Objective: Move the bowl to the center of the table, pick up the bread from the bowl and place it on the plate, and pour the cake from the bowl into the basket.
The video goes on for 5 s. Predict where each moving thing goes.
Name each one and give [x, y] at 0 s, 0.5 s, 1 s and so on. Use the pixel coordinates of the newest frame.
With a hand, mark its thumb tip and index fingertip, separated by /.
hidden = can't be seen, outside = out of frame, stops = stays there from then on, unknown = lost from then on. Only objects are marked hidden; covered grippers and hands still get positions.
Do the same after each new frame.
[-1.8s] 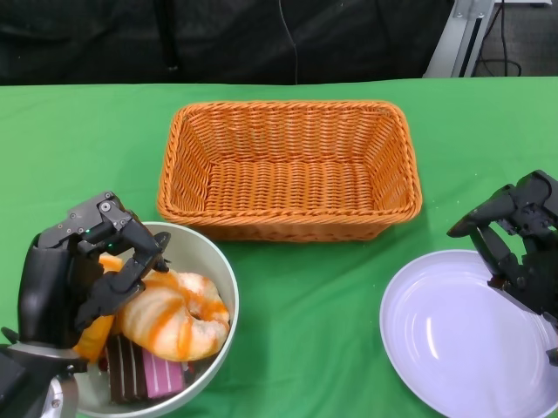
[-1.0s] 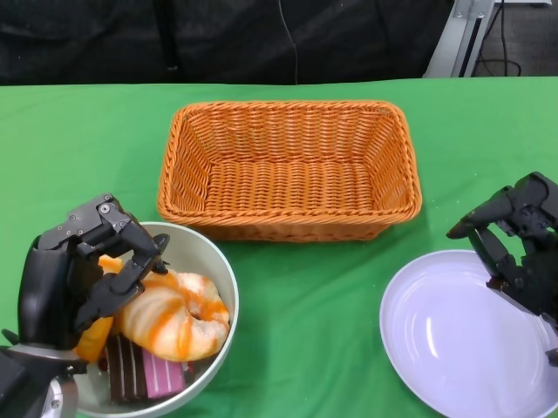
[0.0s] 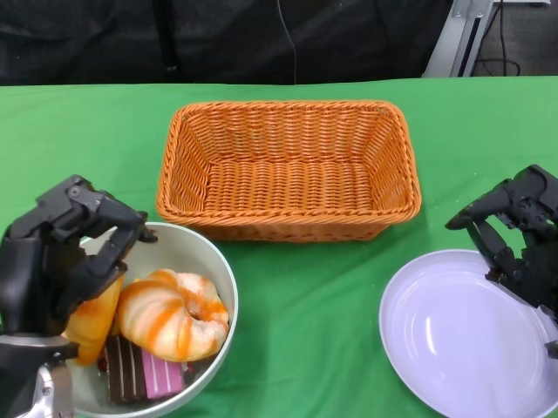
pale green bowl: [131, 320] [131, 320] [131, 320] [131, 320] [131, 320] [130, 320] [135, 320] [146, 320] [157, 320] [167, 321] [179, 322]
ring-shaped croissant: [89, 310] [89, 310] [89, 310] [89, 310] [89, 310] [89, 310] [95, 316] [104, 325] [114, 332] [122, 332] [136, 333]
orange-striped croissant: [173, 315] [173, 315] [173, 315] [173, 315] [173, 315] [172, 315] [177, 316] [188, 317] [198, 318] [207, 321] [220, 322]
brown cake slice: [125, 368] [125, 368] [125, 368] [125, 368] [125, 368] [124, 368] [129, 369] [138, 369] [147, 369] [153, 370] [166, 371]
pink cake slice: [163, 363] [163, 363] [163, 363] [163, 363] [163, 363] [162, 363] [167, 363] [176, 364] [185, 364] [193, 366] [205, 368]
yellow cake slice: [133, 307] [133, 307] [133, 307] [133, 307] [133, 307] [132, 307] [137, 307] [147, 307] [156, 306] [163, 306] [176, 307]
left robot hand: [143, 215]/[154, 237] [82, 195]/[78, 144] [43, 222]/[21, 146] [41, 230]/[14, 164] [51, 240]/[22, 183] [55, 252]/[31, 207] [63, 260]/[46, 218] [78, 265]/[68, 219] [92, 268]/[87, 218] [99, 265]/[95, 213] [114, 264]/[106, 216]

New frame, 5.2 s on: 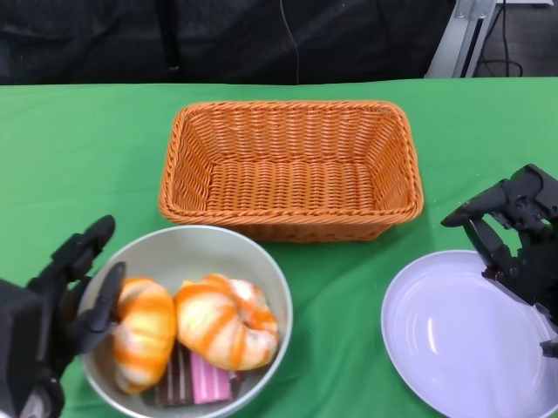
pale green bowl: [186, 323] [205, 322] [238, 319] [262, 318] [283, 320] stops
ring-shaped croissant: [143, 334] [164, 333] [197, 327] [220, 327] [241, 331] stops
orange-striped croissant: [227, 322] [246, 321] [277, 316] [297, 315] [318, 316] [326, 317] stops
brown cake slice: [173, 372] [192, 370] [224, 365] [247, 365] [270, 368] [278, 369] stops
pink cake slice: [212, 368] [232, 366] [263, 362] [285, 360] [308, 362] [315, 363] stops
yellow cake slice: [183, 308] [203, 307] [233, 304] [253, 303] [268, 305] stops
left robot hand: [122, 263]/[112, 218] [146, 262]/[132, 218] [176, 256]/[159, 213] [199, 258]/[181, 215] [220, 268]/[204, 221] [198, 254]/[174, 195] [148, 221]/[115, 157] [145, 220]/[145, 192] [149, 224]/[159, 207] [154, 226]/[164, 208] [159, 227]/[168, 209]
right robot hand: [465, 219]/[442, 223] [463, 219]/[440, 223] [463, 219]/[441, 224] [464, 220]/[442, 225] [464, 220]/[442, 225] [465, 221]/[443, 225] [462, 225]/[443, 221] [447, 251]/[425, 197] [401, 275]/[366, 206] [357, 309]/[304, 239] [316, 345]/[244, 276]

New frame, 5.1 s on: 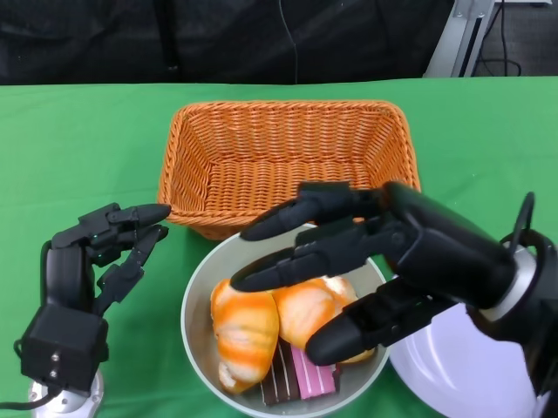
left robot hand: [160, 227]/[169, 209] [171, 240]/[173, 217] [163, 234]/[167, 212] [158, 226]/[165, 209] [156, 224]/[163, 209] [154, 222]/[161, 207] [146, 214]/[154, 199] [139, 206]/[146, 192] [139, 211]/[147, 196] [140, 216]/[147, 200] [141, 220]/[147, 205]
right robot hand: [308, 353]/[232, 283] [280, 363]/[205, 298] [276, 380]/[202, 326] [271, 388]/[202, 339] [264, 384]/[199, 342] [261, 374]/[198, 337] [263, 374]/[200, 339] [264, 374]/[203, 341] [260, 374]/[206, 345] [256, 373]/[209, 350] [252, 373]/[212, 354]

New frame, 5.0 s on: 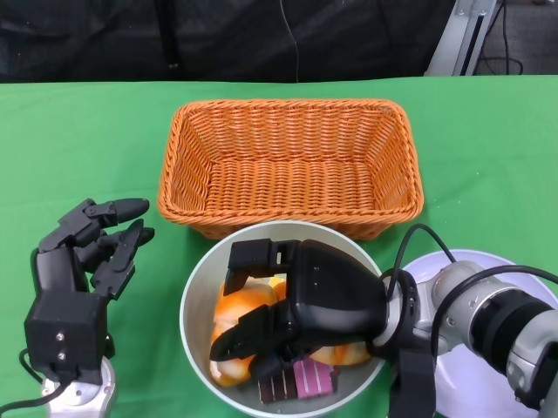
ring-shaped croissant: [245, 329] [243, 315] [252, 289] [293, 249] [359, 220] [431, 224] [476, 251] [483, 282] [486, 318] [488, 320] [477, 319]
left robot hand: [141, 220]/[147, 205] [139, 221]/[146, 206] [139, 223]/[146, 208] [136, 222]/[144, 207] [130, 221]/[138, 205] [125, 211]/[132, 196] [124, 193]/[130, 177] [127, 182]/[131, 165] [126, 180]/[128, 162] [128, 186]/[130, 169] [133, 188]/[136, 172]
right robot hand: [252, 373]/[212, 354] [251, 357]/[213, 338] [265, 330]/[228, 304] [315, 285]/[286, 254] [382, 247]/[371, 219] [454, 243]/[456, 216] [506, 260]/[509, 236] [516, 273]/[517, 250] [506, 290]/[504, 268] [502, 287]/[499, 267] [486, 282]/[477, 262]

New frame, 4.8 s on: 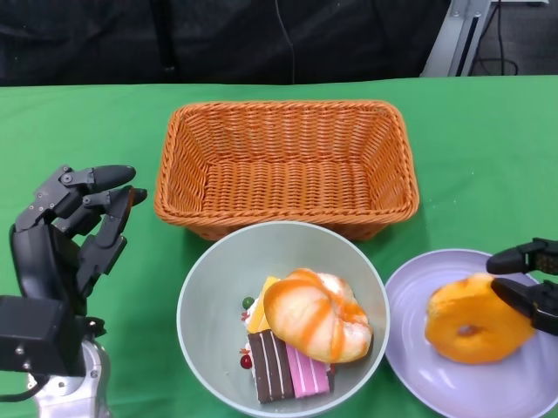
ring-shaped croissant: [480, 319] [471, 319] [465, 320] [443, 308] stops
left robot hand: [132, 187]/[134, 172] [136, 189]/[139, 174] [135, 190]/[139, 174] [135, 192]/[140, 177] [135, 192]/[141, 179] [137, 193]/[143, 179] [144, 195]/[151, 181] [148, 196]/[155, 182] [151, 198]/[158, 184] [154, 199]/[161, 185] [157, 197]/[164, 183]
right robot hand: [492, 283]/[487, 265] [478, 279]/[462, 259] [467, 280]/[443, 249] [475, 274]/[447, 229] [470, 265]/[444, 202] [429, 283]/[396, 198] [355, 327]/[309, 238] [326, 350]/[274, 264] [320, 364]/[262, 275] [319, 379]/[257, 290] [316, 384]/[255, 299]

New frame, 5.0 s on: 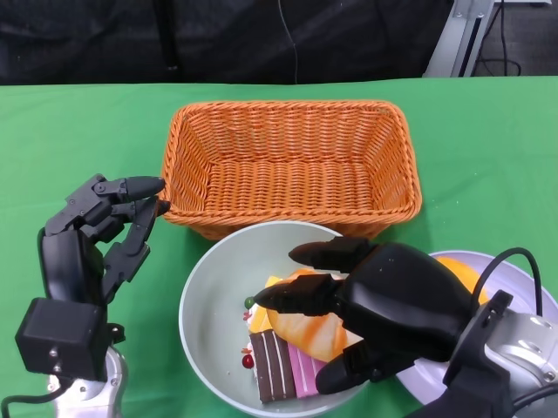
orange-striped croissant: [320, 316] [320, 316] [320, 316] [318, 315] [316, 315] [315, 312] [313, 289] [312, 257] [361, 224] [416, 244] [471, 264]
right robot hand: [316, 384]/[255, 299] [315, 376]/[252, 297] [319, 380]/[256, 305] [320, 382]/[253, 310] [316, 378]/[251, 313] [307, 366]/[254, 320] [304, 340]/[262, 302] [304, 306]/[269, 267] [351, 273]/[329, 235] [402, 290]/[385, 258] [453, 307]/[442, 282]

